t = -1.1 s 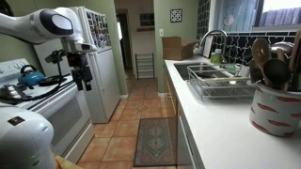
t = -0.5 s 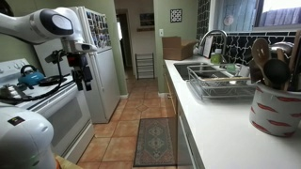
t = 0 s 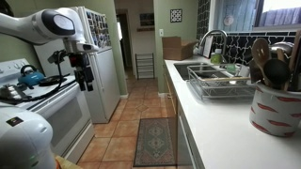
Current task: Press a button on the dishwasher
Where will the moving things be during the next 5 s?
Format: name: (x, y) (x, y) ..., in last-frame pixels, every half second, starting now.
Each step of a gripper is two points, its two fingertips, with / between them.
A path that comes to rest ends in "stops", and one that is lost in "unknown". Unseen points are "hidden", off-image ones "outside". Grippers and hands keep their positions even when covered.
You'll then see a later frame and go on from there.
gripper: (92, 91)/(85, 91) (107, 104)/(104, 103) (128, 112)/(124, 111) (143, 115)/(138, 113) (156, 124)/(152, 120) (157, 124)/(153, 120) (165, 123)/(161, 119) (170, 122)/(169, 121) (173, 124)/(173, 124) (177, 126)/(177, 126) (180, 128)/(180, 128)

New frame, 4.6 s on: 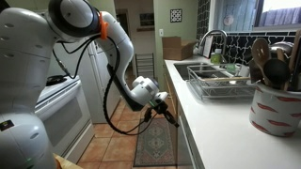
gripper: (178, 126)/(178, 126) (181, 128)/(181, 128) (183, 128)/(183, 128) (183, 129)/(183, 129) (183, 129)/(183, 129) (184, 129)/(184, 129) (183, 129)/(183, 129) (176, 125)/(176, 125) (172, 114)/(172, 113) (169, 108)/(168, 104) (157, 109)/(158, 105)

